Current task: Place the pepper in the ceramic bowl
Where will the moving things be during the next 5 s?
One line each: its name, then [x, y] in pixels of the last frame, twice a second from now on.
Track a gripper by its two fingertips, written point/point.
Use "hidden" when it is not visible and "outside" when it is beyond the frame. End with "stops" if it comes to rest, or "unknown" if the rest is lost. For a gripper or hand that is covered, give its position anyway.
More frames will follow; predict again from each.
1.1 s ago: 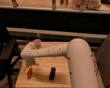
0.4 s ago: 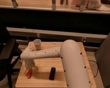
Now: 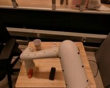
red pepper: [31, 73] [32, 72] [32, 71] [33, 68] [34, 65] [37, 61] [41, 58] [44, 54] [49, 52] [54, 51] [59, 50]
robot's right gripper: [34, 72]/[28, 75] [32, 73]/[31, 73] [31, 71]/[31, 72] [34, 70]/[33, 70] [34, 67]/[33, 67] [37, 63]/[37, 63] [40, 60]/[39, 60] [44, 56]/[44, 56] [49, 53]/[48, 54] [53, 52]/[52, 52] [60, 52]/[59, 52]

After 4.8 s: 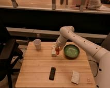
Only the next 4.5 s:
red pepper: [58, 50] [62, 51] [65, 51] [68, 50] [69, 50] [69, 50] [69, 50] [70, 49] [70, 49] [70, 50]
robot's right gripper: [58, 52]/[57, 52] [61, 52]/[61, 52] [65, 52]/[65, 52] [67, 52]/[67, 51] [68, 51]/[67, 51] [69, 51]/[68, 51] [69, 51]/[69, 51] [70, 51]/[68, 50] [73, 51]/[66, 48] [75, 51]/[66, 47]

